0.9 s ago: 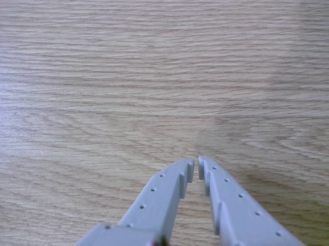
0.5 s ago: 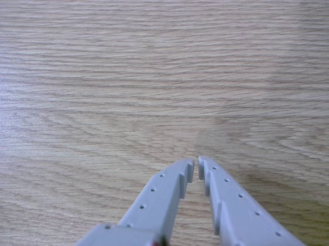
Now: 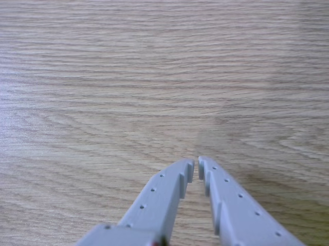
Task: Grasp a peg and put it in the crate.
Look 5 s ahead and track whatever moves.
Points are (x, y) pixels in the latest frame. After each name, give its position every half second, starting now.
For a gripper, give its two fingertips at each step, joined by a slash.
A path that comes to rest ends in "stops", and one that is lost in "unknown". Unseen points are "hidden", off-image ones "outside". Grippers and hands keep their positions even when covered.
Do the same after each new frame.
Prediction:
blue clothes peg: hidden hidden hidden hidden hidden (249, 91) (204, 115) (166, 140) (162, 146) (165, 143) (173, 140)
gripper: (191, 161)/(202, 158) (191, 161)/(202, 158) (191, 161)/(202, 158) (191, 161)/(202, 158) (191, 161)/(202, 158) (191, 162)/(202, 160) (190, 162)/(201, 160) (168, 159)/(201, 159) (155, 157)/(202, 159) (155, 158)/(202, 159) (159, 158)/(203, 159)

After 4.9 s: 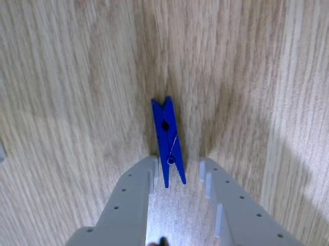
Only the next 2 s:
blue clothes peg: (168, 140) (190, 139) stops
gripper: (155, 158)/(203, 159) (175, 159)/(204, 159) stops

